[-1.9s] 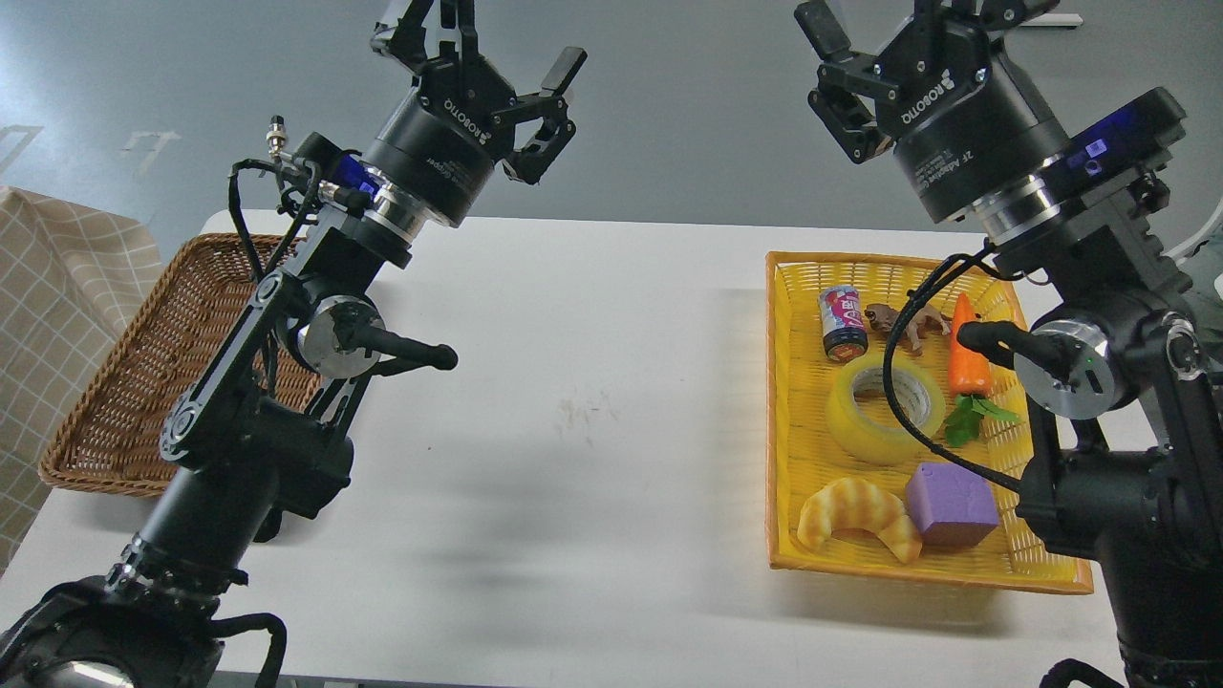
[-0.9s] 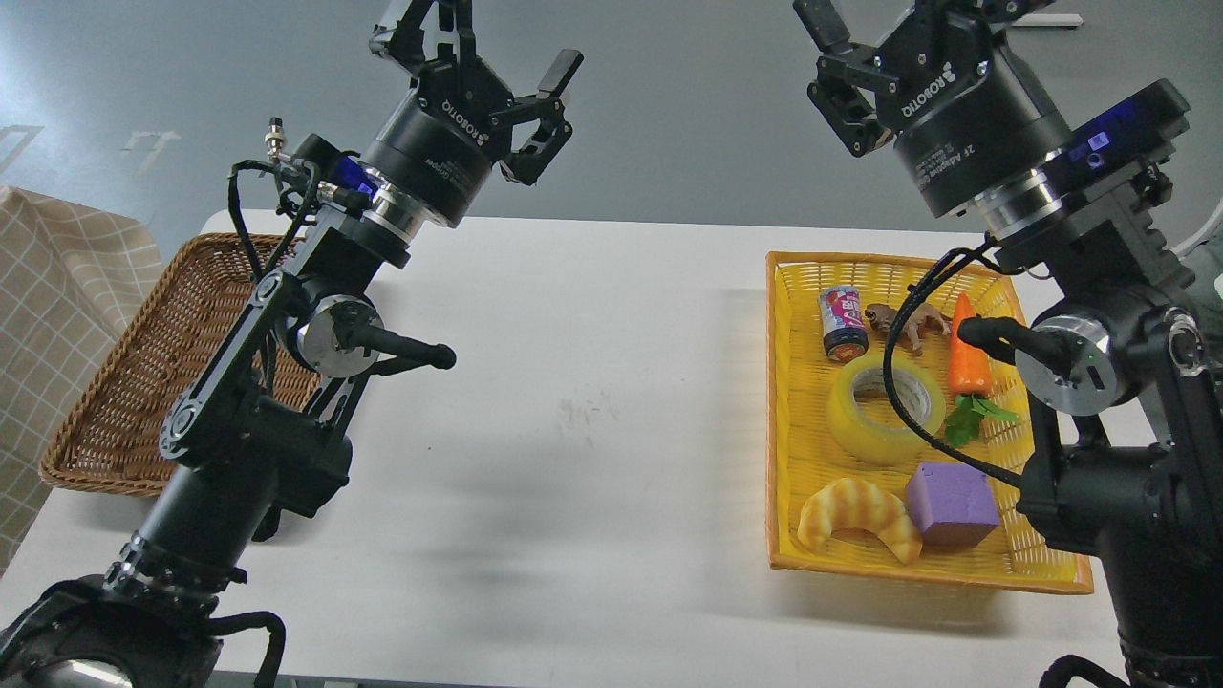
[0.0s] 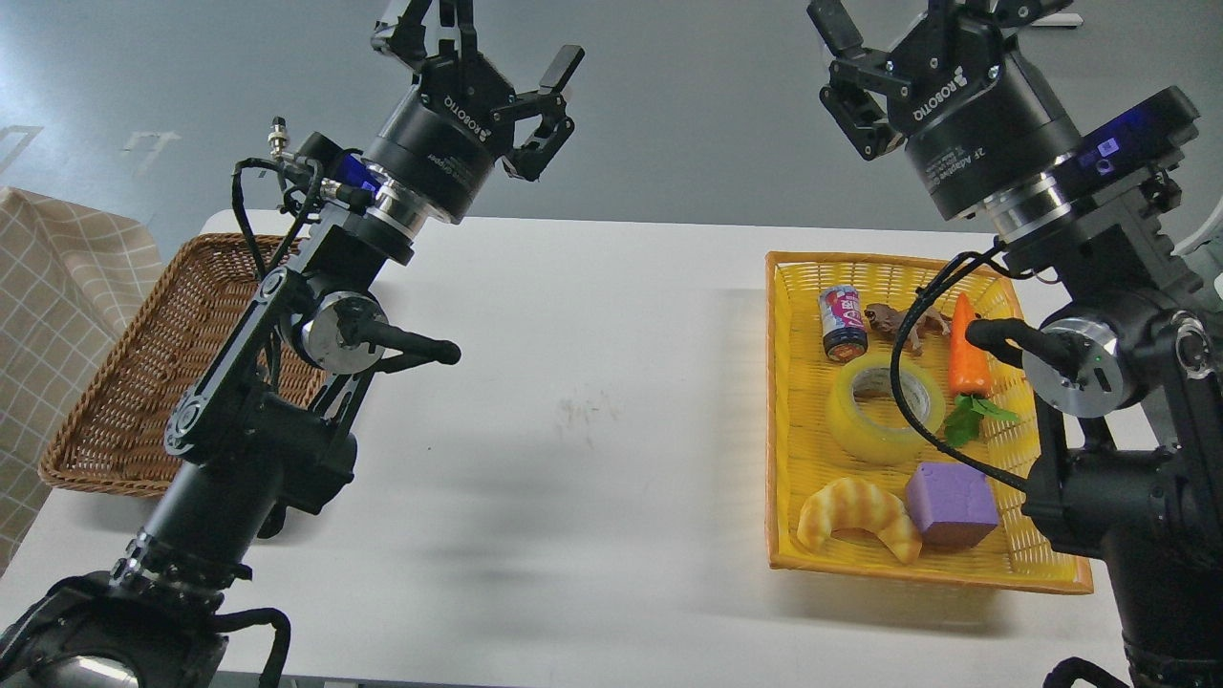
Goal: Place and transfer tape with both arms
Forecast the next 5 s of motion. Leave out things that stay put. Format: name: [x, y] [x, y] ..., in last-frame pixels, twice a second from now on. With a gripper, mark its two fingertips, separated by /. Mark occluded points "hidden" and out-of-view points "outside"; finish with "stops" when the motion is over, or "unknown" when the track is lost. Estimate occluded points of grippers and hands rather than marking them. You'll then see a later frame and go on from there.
robot's left gripper: outside/[566, 42] outside/[566, 41] outside/[570, 37] outside/[566, 36] outside/[531, 22] outside/[531, 41] outside/[526, 45] outside/[519, 41] outside/[483, 28] stops
robot's right gripper: outside outside outside outside outside outside [1034, 57]/[1057, 117] [1059, 161]/[1103, 186] [1129, 169]/[1164, 199] [1073, 294]/[1134, 312] [981, 331]/[1061, 328]

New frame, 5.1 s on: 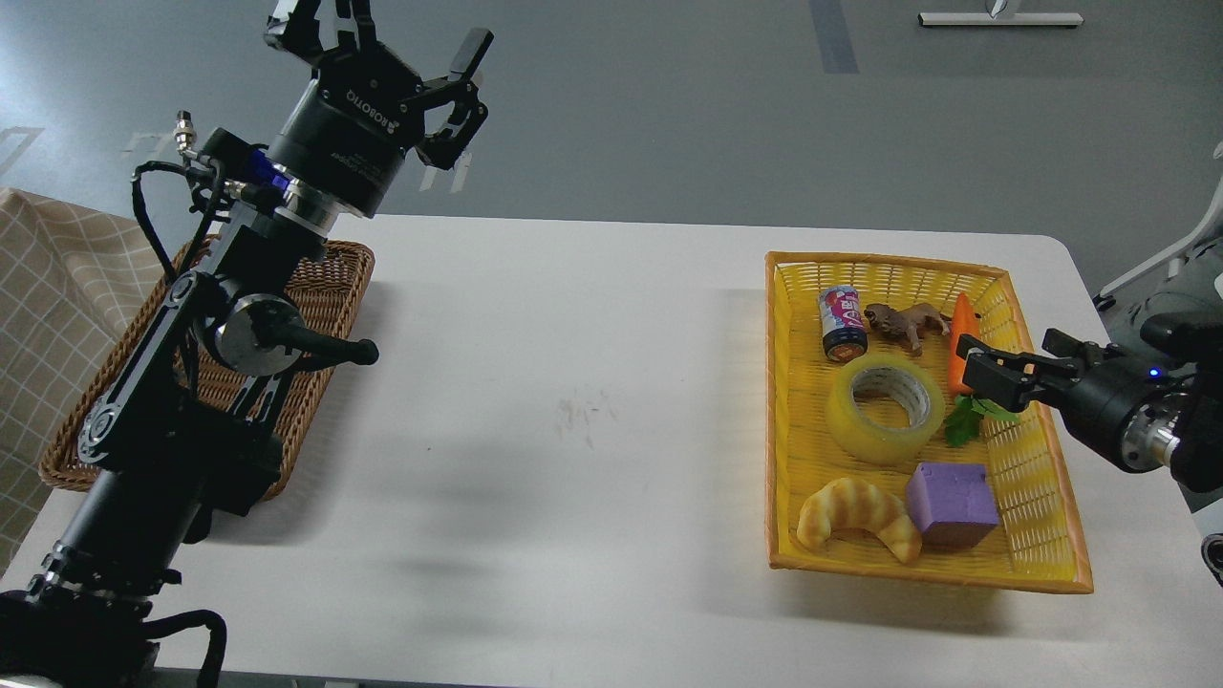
yellow tape roll: [885, 407] [885, 407] [885, 407] [885, 407] [884, 408] [883, 409] [896, 380] [915, 213] [724, 290] [653, 379] [654, 377]
robot's left gripper: outside/[474, 26] outside/[470, 40] outside/[466, 36] outside/[461, 34] outside/[462, 34] outside/[459, 34] outside/[460, 36] outside/[462, 39] outside/[455, 42] outside/[449, 41] outside/[438, 43]
robot's right gripper: [963, 339]/[1042, 335] [947, 359]/[1023, 365] [898, 382]/[968, 382] [890, 392]/[961, 396] [896, 399]/[951, 403] [912, 407]/[925, 408] [932, 391]/[932, 391] [956, 178]/[956, 178] [664, 234]/[664, 234] [681, 361]/[681, 361] [676, 357]/[692, 352]

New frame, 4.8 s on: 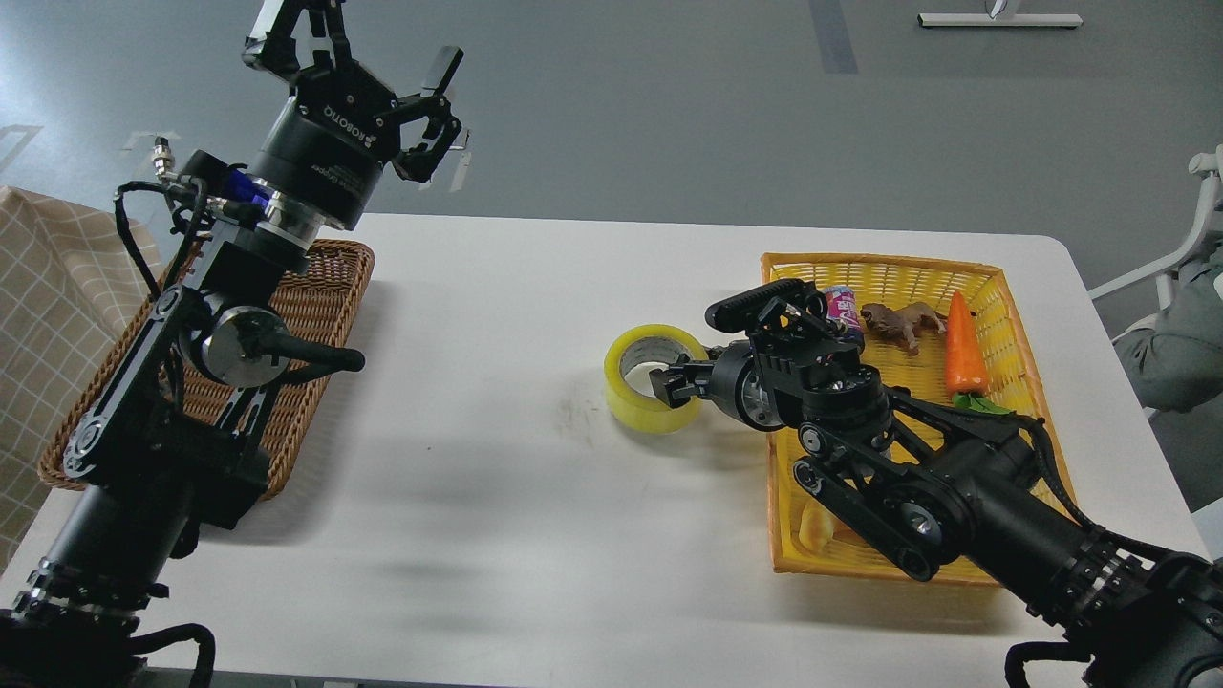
robot's left gripper: outside/[445, 44] outside/[424, 53] outside/[409, 52] outside/[405, 54] outside/[432, 53] [466, 20]/[458, 71] [588, 270]/[531, 232] [642, 337]/[597, 281] [665, 358]/[621, 307] [672, 353]/[632, 317] [630, 368]/[608, 349]
robot's right gripper: [681, 359]/[687, 356] [656, 342]/[703, 328] [630, 270]/[704, 263] [712, 115]/[761, 160] outside/[891, 45] outside/[893, 56] outside/[890, 80] outside/[895, 77] [970, 9]/[900, 103] [1006, 1]/[929, 97] outside/[936, 91]

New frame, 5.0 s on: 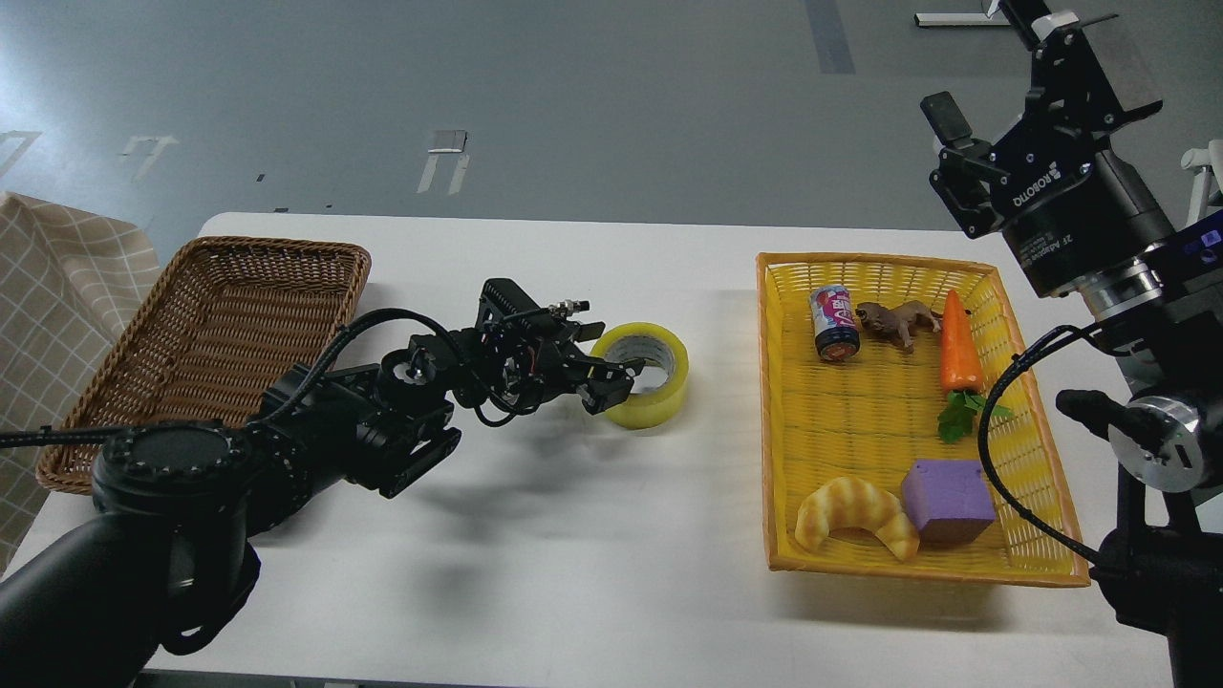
yellow tape roll: [640, 375] [636, 367] [634, 340] [605, 271] [576, 201] [442, 171] [334, 194] [220, 256] [222, 271] [222, 283] [222, 287]
robot's left gripper: [629, 368]/[609, 349] [616, 349]/[616, 349] [628, 315]/[628, 315] [645, 261]/[645, 261] [549, 166]/[549, 166] [411, 129]/[411, 129] [302, 166]/[302, 166] [186, 232]/[186, 232] [208, 260]/[128, 241] [198, 243]/[117, 234] [232, 180]/[170, 204]
robot's right gripper: outside/[936, 91] [1010, 9]/[934, 103] [1008, 25]/[933, 117] [995, 31]/[922, 122] [993, 30]/[921, 121] [928, 51]/[866, 141] [923, 68]/[863, 155] [920, 72]/[861, 159] [922, 71]/[862, 158] [920, 73]/[861, 160] [906, 81]/[850, 166]

